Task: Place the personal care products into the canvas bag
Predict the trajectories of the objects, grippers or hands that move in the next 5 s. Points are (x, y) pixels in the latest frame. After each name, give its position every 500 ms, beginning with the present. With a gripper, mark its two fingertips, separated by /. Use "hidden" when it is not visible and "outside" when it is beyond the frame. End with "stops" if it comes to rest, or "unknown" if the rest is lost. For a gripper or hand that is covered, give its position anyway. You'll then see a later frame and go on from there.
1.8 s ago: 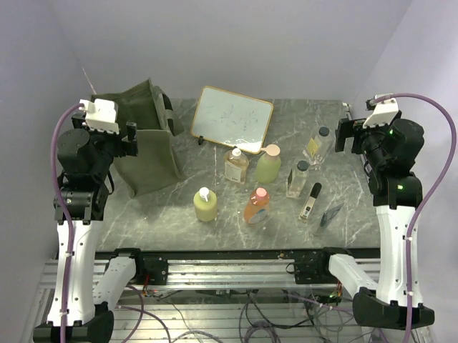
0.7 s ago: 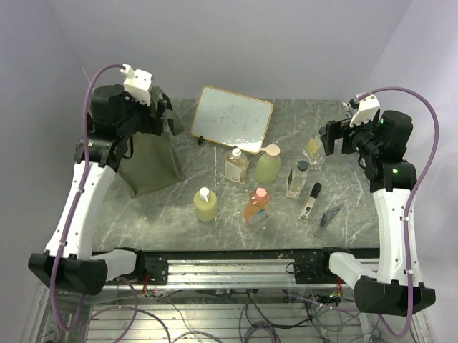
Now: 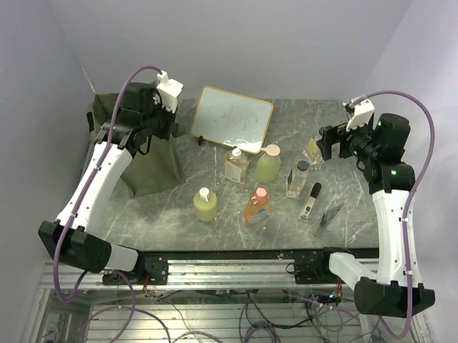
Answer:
olive green canvas bag: (140, 140) (156, 143) (165, 147) stops
robot's left gripper: (174, 125)/(176, 126) (192, 140)/(192, 140) (196, 144)/(196, 144) (189, 135)/(202, 154) (219, 170)/(217, 193) (214, 177)/(206, 198) (208, 185)/(200, 203) (206, 192)/(202, 203) (204, 195)/(203, 203) (207, 193)/(209, 205) (209, 193)/(210, 203)
robot's right gripper: (318, 141)/(345, 132) (307, 149)/(331, 135) (296, 156)/(316, 139) (295, 158)/(315, 142) (294, 162)/(314, 145) (294, 165)/(313, 147) (293, 168)/(312, 151) (292, 170)/(310, 152) stops

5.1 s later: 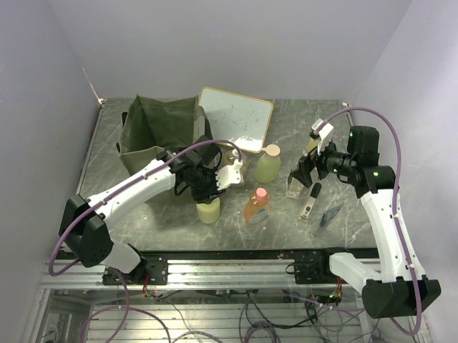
yellow-green bottle with white pump: (208, 207) (203, 208) (206, 182) (201, 150) (173, 124) (165, 125) (173, 137) (181, 144) (183, 148) stops
robot's left gripper: (209, 194)/(210, 202) (205, 196)/(205, 204) (206, 177)/(206, 187) (193, 135)/(197, 146) (156, 98)/(166, 105) (162, 106)/(172, 110) (170, 123)/(178, 127) (180, 127)/(187, 130) (184, 133)/(191, 136) (187, 138)/(193, 142) (185, 133)/(195, 140)
robot's right gripper: (291, 173)/(308, 154) (291, 173)/(308, 154) (290, 173)/(307, 154) (290, 173)/(307, 154) (291, 173)/(307, 154) (291, 173)/(307, 154) (287, 165)/(302, 144) stops

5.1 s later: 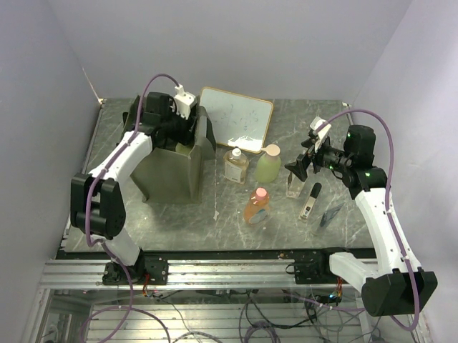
robot's left gripper: (184, 130)/(195, 137) (175, 118)/(192, 129) (159, 98)/(183, 110) (191, 91)/(214, 112) (232, 118)/(242, 144) (239, 128)/(244, 154) (250, 159)/(253, 183) (256, 176)/(263, 197) (256, 165)/(264, 187) (236, 128)/(246, 150) (239, 139)/(241, 161)
robot's right gripper: (285, 165)/(301, 144) (285, 166)/(300, 145) (287, 157)/(304, 138) (292, 152)/(312, 136) (296, 154)/(315, 137) (294, 157)/(312, 139) (295, 158)/(313, 140) (298, 157)/(317, 140) stops

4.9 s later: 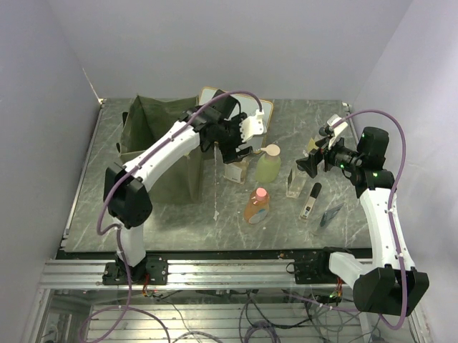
clear amber soap bottle with white cap: (236, 166) (237, 166) (237, 165) (238, 165) (238, 165) (237, 165) (237, 164) (236, 161) (234, 141) (217, 116) (174, 108)
robot's left gripper: (238, 139)/(242, 161) (238, 152)/(238, 170) (237, 155)/(240, 169) (236, 154)/(242, 170) (237, 156)/(241, 172) (240, 155)/(243, 172) (241, 157)/(242, 169) (238, 155)/(238, 168) (233, 126)/(236, 144) (211, 100)/(221, 118) (159, 86)/(177, 97)

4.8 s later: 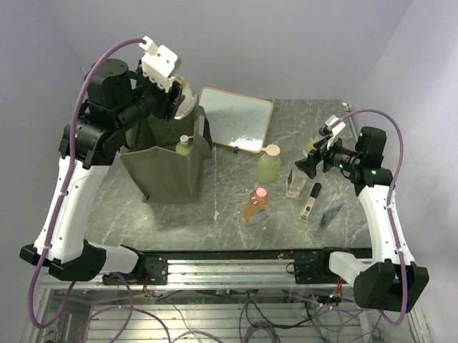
clear amber soap bottle with white cap: (180, 100) (159, 124) (154, 134) (164, 141) (168, 144) (169, 145) (171, 146) hidden hidden hidden hidden
robot's left gripper: (169, 82)/(186, 95) (152, 103)/(169, 112) (149, 116)/(164, 121) (157, 127)/(172, 129) (164, 126)/(178, 128) (166, 128)/(180, 131) (169, 130)/(183, 134) (171, 133)/(184, 136) (171, 135)/(184, 138) (170, 133)/(186, 137) (168, 131)/(186, 136)

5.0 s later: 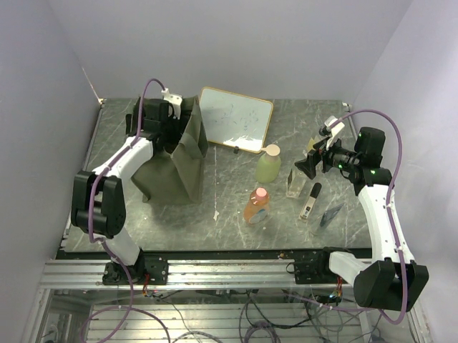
orange bottle with pink cap: (257, 207) (257, 207) (257, 207) (257, 207) (257, 207) (257, 207) (257, 207) (257, 207) (257, 207) (248, 194) (236, 179)
robot's left gripper: (168, 131)/(186, 136) (164, 124)/(185, 130) (161, 116)/(184, 122) (152, 98)/(177, 105) (175, 91)/(198, 107) (220, 122)/(234, 147) (245, 158)/(251, 184) (261, 185)/(263, 208) (266, 192)/(267, 200) (259, 188)/(261, 196) (240, 160)/(245, 167)

